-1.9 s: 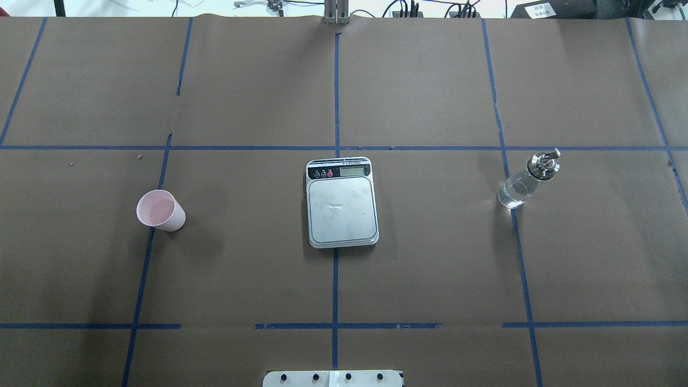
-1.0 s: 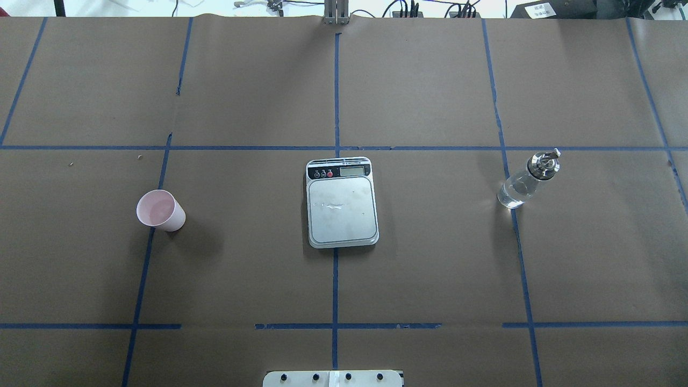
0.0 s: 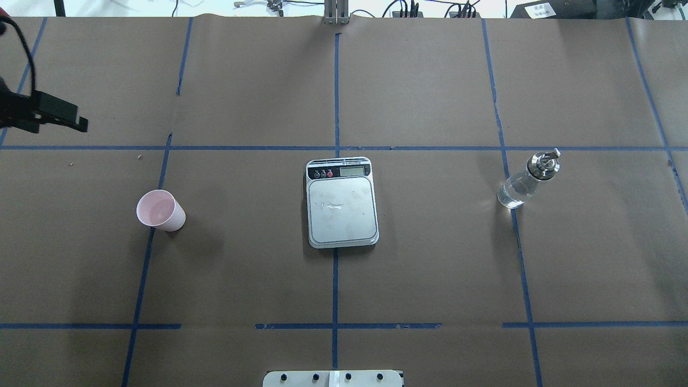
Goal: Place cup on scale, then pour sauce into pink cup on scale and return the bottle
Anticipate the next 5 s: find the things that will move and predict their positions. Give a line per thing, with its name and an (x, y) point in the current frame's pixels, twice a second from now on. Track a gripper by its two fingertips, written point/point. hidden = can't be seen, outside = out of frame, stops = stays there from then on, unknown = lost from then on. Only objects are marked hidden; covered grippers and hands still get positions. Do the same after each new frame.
pink cup: (161, 211) (161, 211) (161, 211) (161, 211) (161, 211) (161, 211) (163, 211) (171, 208) (224, 181) (305, 166) (324, 173)
robot's left gripper: (40, 128)/(85, 127) (93, 174)/(137, 168) (103, 192)/(147, 188) (111, 208)/(154, 204) (118, 210)/(154, 207) (131, 212)/(151, 210) (143, 213)/(148, 212) (150, 213)/(151, 213) (204, 186)/(205, 185) (287, 170)/(288, 169) (318, 177)/(319, 177)

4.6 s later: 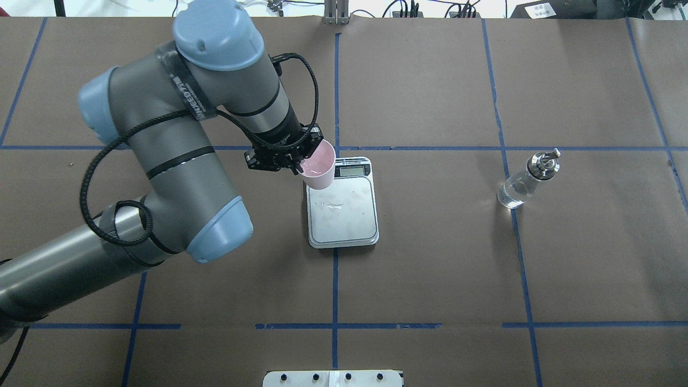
pink cup: (317, 164) (326, 175) (334, 185) (342, 195) stops
robot's left gripper: (294, 170)/(296, 169) (319, 179)/(321, 179) (323, 195)/(324, 194) (320, 200)/(333, 195) (297, 191)/(340, 175) (266, 179)/(311, 162) (177, 145)/(229, 135) (35, 93)/(93, 102) outside outside outside
robot's right gripper: outside outside outside outside outside outside (584, 157)/(638, 156) (554, 196)/(603, 196) (538, 205)/(583, 203) (532, 200)/(574, 198) (522, 194)/(562, 192)

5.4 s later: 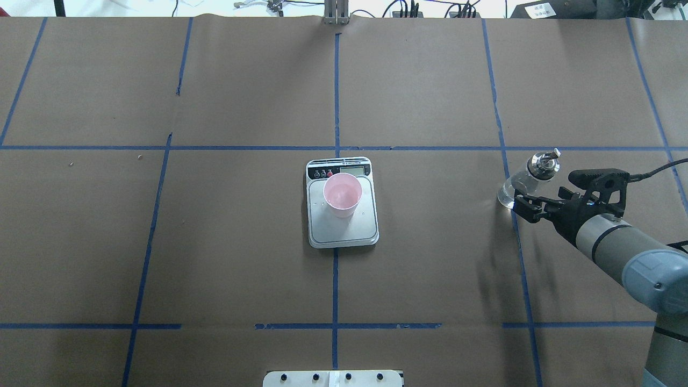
clear glass bottle with metal spout: (527, 181) (527, 181) (527, 181) (528, 179) (526, 167) (513, 145) (470, 146) (438, 155) (435, 157) (433, 158) (426, 155)
robot's right gripper: (516, 192)/(556, 190) (511, 188)/(552, 186) (505, 186)/(545, 184) (505, 183)/(542, 181) (505, 173)/(533, 171) (491, 155)/(523, 149) (453, 151)/(486, 140) (425, 168)/(452, 150) (429, 166)/(451, 146) (431, 166)/(448, 144) (418, 163)/(432, 140)

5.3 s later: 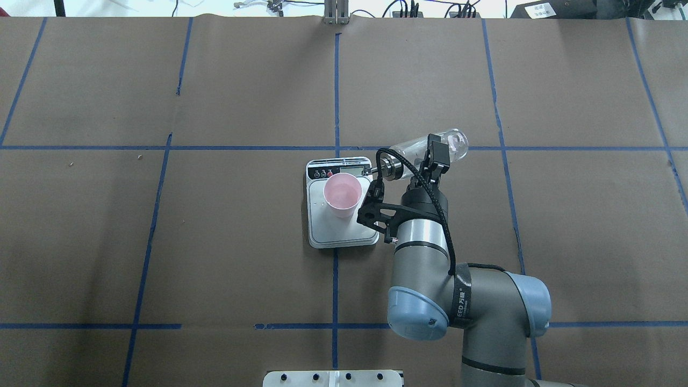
clear glass bottle with metal spout: (421, 153) (423, 146) (425, 137) (426, 132) (428, 127) (429, 122) (430, 120) (427, 124) (419, 128) (411, 133) (404, 129)
robot's right gripper: (421, 160)/(432, 138) (423, 152)/(431, 130) (428, 140)/(428, 119) (431, 133)/(427, 114) (434, 130)/(427, 111) (437, 123)/(425, 105) (436, 121)/(423, 104) (431, 127)/(424, 107) (421, 137)/(424, 115) (410, 141)/(422, 119) (397, 138)/(423, 117)

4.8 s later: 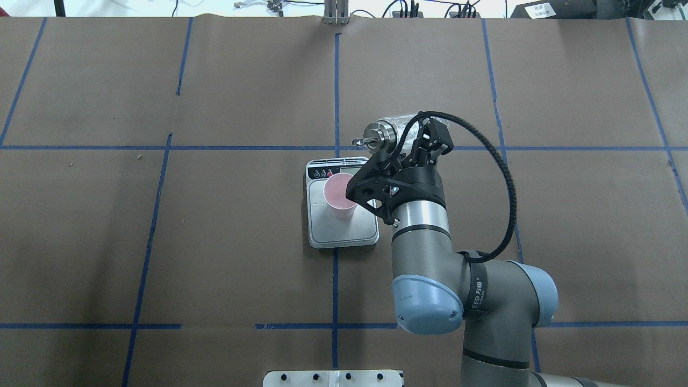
clear glass bottle with metal spout: (402, 132) (416, 116) (458, 78) (499, 99) (523, 128) (520, 148) (518, 157) (518, 162) (518, 166) stops
robot's right gripper: (399, 139)/(422, 116) (400, 128)/(432, 112) (437, 92)/(473, 85) (478, 101)/(512, 102) (500, 129)/(531, 131) (497, 152)/(527, 154) (497, 157)/(526, 160) (500, 162)/(529, 166) (500, 167)/(529, 170) (503, 168)/(531, 171) (505, 170)/(534, 173)

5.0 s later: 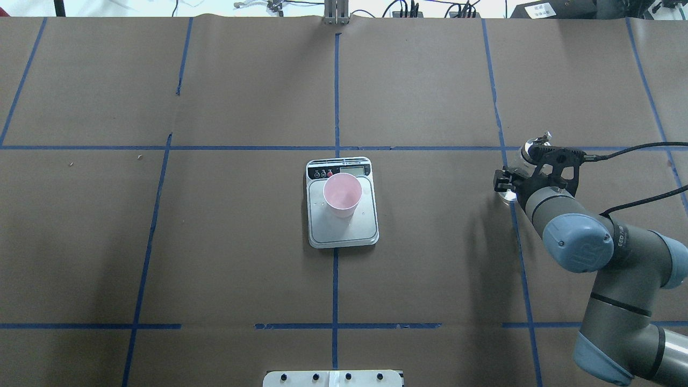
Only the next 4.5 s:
robot's right gripper: (505, 170)/(534, 173) (501, 171)/(542, 175) (499, 181)/(540, 185) (512, 200)/(555, 205) (518, 215)/(564, 221) (523, 226)/(575, 233) (534, 183)/(594, 190) (615, 105)/(677, 106) outside outside

